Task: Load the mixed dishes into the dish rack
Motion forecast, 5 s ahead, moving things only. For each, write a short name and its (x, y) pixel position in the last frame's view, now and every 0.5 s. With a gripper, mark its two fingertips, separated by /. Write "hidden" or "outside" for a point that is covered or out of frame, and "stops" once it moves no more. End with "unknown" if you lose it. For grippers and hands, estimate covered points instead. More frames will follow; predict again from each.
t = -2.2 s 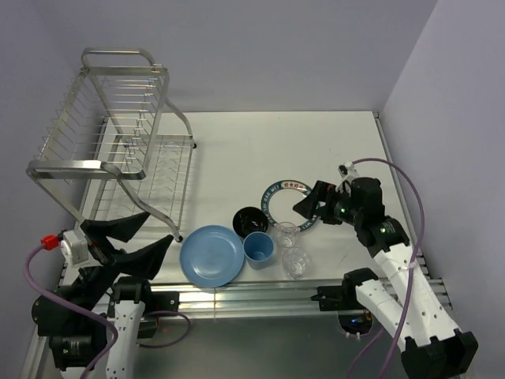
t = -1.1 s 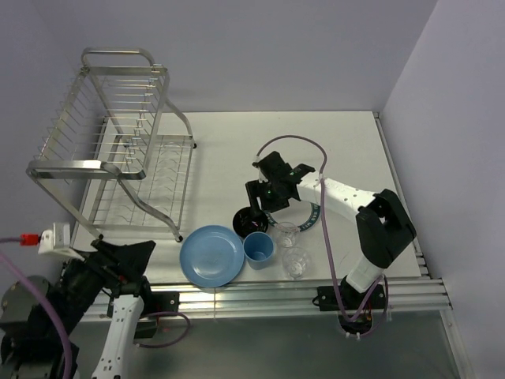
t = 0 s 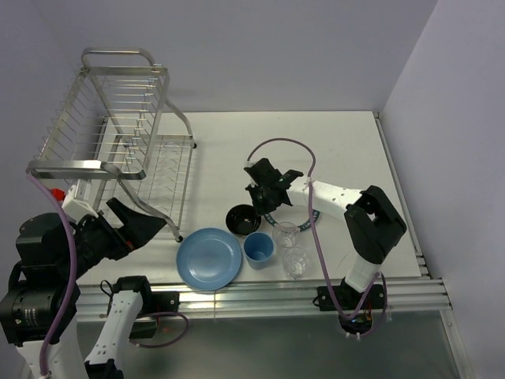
black bowl: (243, 220) (234, 200) (225, 183) (223, 184) (221, 185) (208, 192) (194, 204) (179, 216) (183, 213) (208, 191) (244, 160)
robot's left gripper: (143, 231)/(164, 219) (144, 227)/(166, 216) (145, 227)/(167, 215) (153, 228)/(171, 218) (153, 219)/(170, 206) (133, 218)/(153, 207) (133, 216)/(153, 204) (139, 216)/(155, 206) (134, 191)/(150, 181) (147, 133)/(155, 125) (205, 137)/(218, 130)
robot's right gripper: (258, 214)/(258, 214) (252, 199)/(252, 199) (237, 173)/(237, 173) (234, 178)/(234, 178) (238, 178)/(238, 178) (216, 169)/(216, 169) (205, 189)/(205, 189) (195, 201)/(195, 201) (192, 198)/(192, 198) (220, 179)/(220, 179) (265, 154)/(265, 154)

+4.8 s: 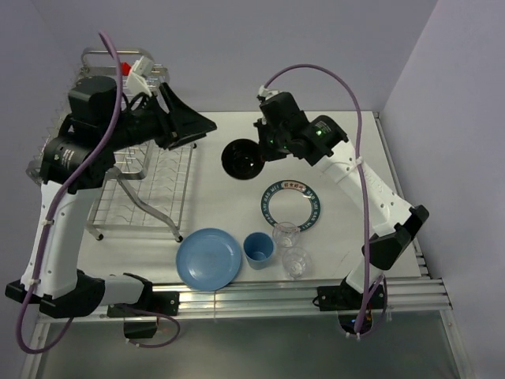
black bowl: (243, 159) (245, 162) (243, 165) (237, 168) (230, 170) (229, 172) (229, 173) (228, 174) (228, 175) (226, 177) (227, 179)
robot's left gripper: (202, 133)/(213, 124) (214, 160)/(230, 156) (214, 170)/(231, 168) (223, 170)/(224, 170) (212, 170)/(212, 170) (219, 170)/(220, 170) (218, 172)/(218, 172) (217, 171)/(217, 171) (217, 171)/(217, 171) (211, 170)/(220, 171) (207, 169)/(220, 171)
robot's right gripper: (261, 154)/(261, 154) (264, 156)/(264, 156) (264, 158)/(264, 158) (261, 160)/(261, 160) (255, 164)/(281, 157) (240, 177)/(254, 169) (238, 181)/(246, 174) (235, 180)/(243, 173) stops

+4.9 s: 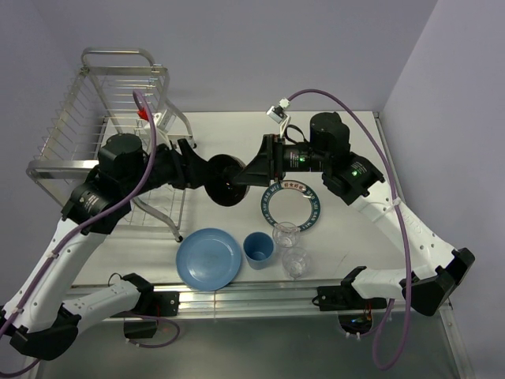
black bowl: (226, 180) (228, 177) (229, 177) (217, 166) (195, 146) (184, 144) (173, 143) (167, 146) (166, 151) stops
robot's left gripper: (207, 169)/(220, 170) (204, 170)/(221, 172) (192, 165)/(211, 166) (187, 131)/(200, 134) (187, 121)/(200, 127) (180, 127)/(193, 136) (166, 135)/(180, 146) (165, 138)/(180, 150) (163, 142)/(178, 155) (160, 150)/(175, 164) (159, 154)/(174, 168)
robot's right gripper: (234, 180)/(241, 176) (234, 176)/(243, 173) (233, 176)/(245, 173) (216, 165)/(230, 162) (191, 145)/(205, 138) (180, 147)/(193, 137) (168, 152)/(178, 137) (173, 157)/(181, 140) (171, 158)/(178, 141) (168, 162)/(174, 144) (168, 162)/(174, 144)

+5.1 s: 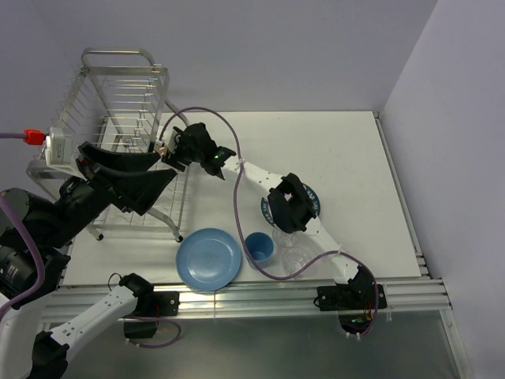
blue cup: (258, 250) (258, 250) (258, 250) (258, 250) (258, 250) (258, 250) (258, 250) (259, 238) (265, 181) (231, 149) (219, 132)
robot's left gripper: (159, 154)/(174, 168) (161, 157)/(177, 171) (158, 151)/(174, 161) (174, 148)/(186, 142) (232, 190)/(249, 187) (236, 228)/(253, 229) (236, 241)/(247, 243) (244, 243)/(245, 243) (248, 180)/(248, 180) (192, 152)/(192, 152) (194, 139)/(194, 139)
robot's right gripper: (168, 162)/(174, 144) (169, 164)/(177, 141) (178, 168)/(189, 146) (221, 154)/(247, 146) (282, 213)/(307, 209) (300, 199)/(327, 198) (305, 199)/(334, 198) (307, 196)/(336, 196) (289, 174)/(315, 174) (286, 134)/(283, 154) (265, 115)/(256, 140)

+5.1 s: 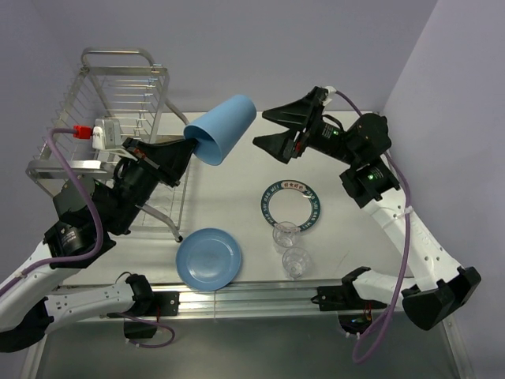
blue cup: (220, 130) (218, 129) (218, 123) (215, 122) (204, 151) (188, 156) (164, 148) (168, 158) (168, 163) (169, 167) (169, 168)
robot's left gripper: (194, 138)/(194, 138) (192, 137)/(192, 137) (194, 133)/(194, 133) (162, 147)/(188, 148) (140, 154)/(158, 152) (133, 160)/(146, 160) (124, 167)/(136, 168) (119, 169)/(130, 171) (119, 170)/(131, 171) (118, 168)/(128, 169) (135, 168)/(150, 167)
robot's right gripper: (263, 113)/(254, 138) (241, 96)/(235, 121) (235, 96)/(231, 116) (232, 94)/(236, 107) (201, 137)/(218, 135) (182, 148)/(198, 141) (156, 141)/(172, 131) (157, 155)/(171, 143) (157, 158)/(171, 146) (156, 167)/(174, 152) (162, 169)/(184, 155)

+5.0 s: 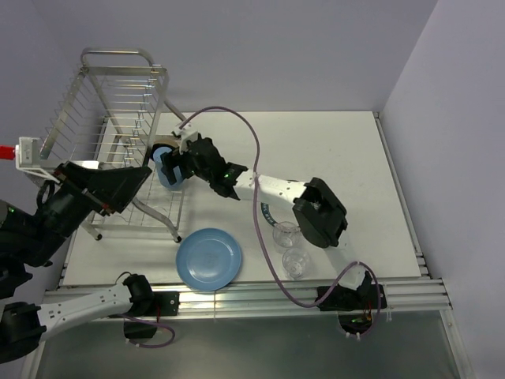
clear glass: (286, 237) (286, 237) (286, 237) (286, 237) (284, 237) (269, 212) (247, 173) (231, 145) (228, 138) (225, 132) (223, 131)
robot's left gripper: (135, 168)/(150, 167) (219, 200)/(243, 200) (251, 221)/(272, 226) (265, 229)/(281, 234) (268, 234)/(277, 237) (273, 218)/(274, 218) (232, 148)/(233, 148) (214, 142)/(215, 142) (212, 132)/(212, 132) (209, 130)/(209, 130) (180, 147)/(208, 149)
robot's right gripper: (162, 169)/(184, 155) (273, 142)/(301, 149) (325, 188)/(352, 199) (327, 193)/(355, 203) (329, 193)/(358, 203) (325, 184)/(354, 192) (289, 143)/(308, 159) (266, 122)/(266, 146) (247, 116)/(246, 143) (232, 114)/(231, 135) (231, 115)/(234, 132)

